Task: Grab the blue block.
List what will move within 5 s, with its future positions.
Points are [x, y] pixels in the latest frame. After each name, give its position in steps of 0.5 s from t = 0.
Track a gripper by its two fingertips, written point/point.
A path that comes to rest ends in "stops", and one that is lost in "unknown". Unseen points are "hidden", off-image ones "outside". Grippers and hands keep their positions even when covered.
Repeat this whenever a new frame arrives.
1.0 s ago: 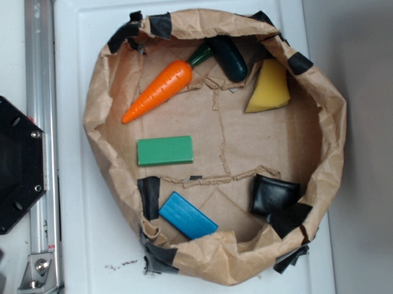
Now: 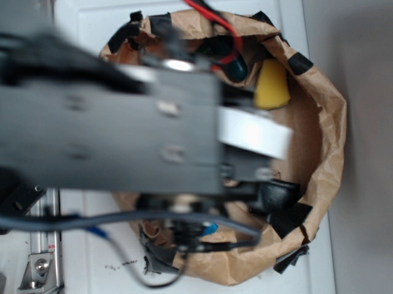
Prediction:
blue block: [188, 217] [188, 217] [188, 217] [188, 217] [188, 219] [189, 211] [187, 192] [185, 170] [183, 159] [188, 156] [189, 145]
green block: [165, 151] [165, 151] [165, 151] hidden hidden hidden hidden hidden [166, 137] [166, 137] [179, 119]
robot's right gripper: [150, 134]/[152, 218] [218, 155]/[205, 222] [210, 174]/[192, 236] [211, 175]/[194, 233] [199, 216]/[175, 273] [198, 220]/[173, 270] [222, 161]/[206, 214] [225, 108]/[215, 162] [202, 148]/[196, 205] [192, 136]/[185, 191] [199, 136]/[193, 187]

